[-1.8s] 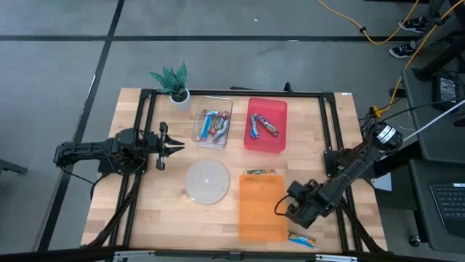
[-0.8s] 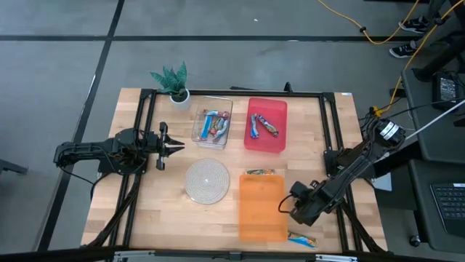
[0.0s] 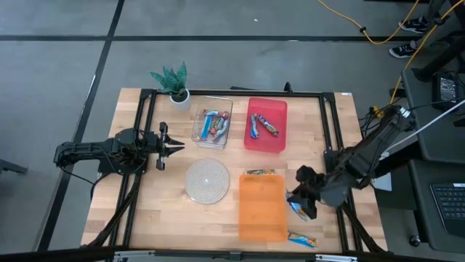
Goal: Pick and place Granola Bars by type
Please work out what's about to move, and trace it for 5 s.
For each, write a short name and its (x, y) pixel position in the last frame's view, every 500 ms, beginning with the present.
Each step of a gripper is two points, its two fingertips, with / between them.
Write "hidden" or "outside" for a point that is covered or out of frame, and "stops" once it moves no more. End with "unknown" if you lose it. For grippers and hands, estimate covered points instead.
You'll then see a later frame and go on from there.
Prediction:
blue and yellow granola bar: (297, 207) (288, 183) (276, 186) (263, 188) (260, 191) (258, 193) (258, 193) (258, 193) (258, 193) hidden hidden
robot's right gripper: (288, 200)/(289, 197) (280, 177)/(281, 174) (264, 180)/(264, 177) (256, 187)/(257, 183) (252, 191)/(252, 187) (250, 192)/(251, 189) (251, 191)/(251, 187) (251, 192)/(252, 189) (251, 194)/(254, 185) (254, 193)/(257, 182) (266, 193)/(269, 181)

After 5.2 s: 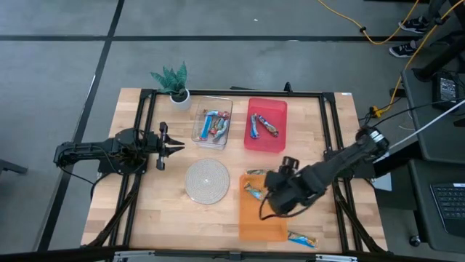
robot's right gripper: (273, 190)/(277, 177) (301, 190)/(302, 176) (332, 226)/(327, 211) (331, 243)/(325, 228) (318, 255)/(314, 237) (297, 250)/(297, 232) (294, 242)/(297, 226) (294, 243)/(296, 232) (298, 242)/(299, 237) (317, 233)/(318, 228) (320, 218)/(322, 213)

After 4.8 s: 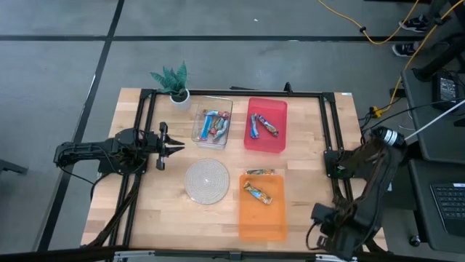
blue and yellow granola bar: hidden hidden (304, 186) (287, 181) (275, 185) (264, 191) hidden hidden hidden hidden hidden
robot's right gripper: (323, 227)/(325, 222) (315, 205)/(316, 201) (300, 190)/(300, 185) (281, 186)/(279, 181) (266, 187)/(265, 181) (261, 195)/(259, 190) (257, 206)/(256, 201) (257, 209)/(255, 204) (253, 209)/(252, 204) (251, 206)/(252, 201) (253, 208)/(255, 198)

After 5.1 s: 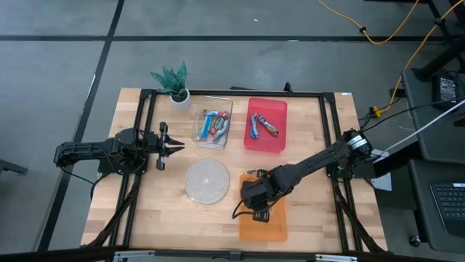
blue and yellow granola bar: (260, 172) (260, 172) (260, 172) (260, 172) (260, 172) (260, 172) (260, 172) (259, 170) (255, 164) (246, 156) (253, 162)
robot's right gripper: (255, 206)/(256, 195) (271, 176)/(269, 165) (264, 163)/(260, 154) (266, 169)/(261, 161) (266, 173)/(261, 166) (268, 176)/(263, 169) (266, 176)/(261, 170) (265, 173)/(264, 171) (260, 166)/(259, 165) (251, 160)/(250, 158) (258, 167)/(258, 165)

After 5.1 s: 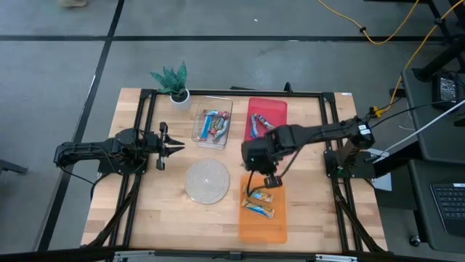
blue and yellow granola bar: (255, 164) (259, 185) (257, 211) (259, 223) (259, 224) hidden hidden (259, 225) stops
robot's right gripper: (261, 172)/(261, 170) (261, 194)/(262, 192) (260, 217)/(260, 215) (266, 231)/(265, 228) (266, 230)/(265, 228) (264, 230)/(263, 224) (260, 204)/(257, 190) (253, 145)/(253, 131) (278, 155)/(277, 143) (293, 162)/(290, 150) (293, 157)/(291, 145)

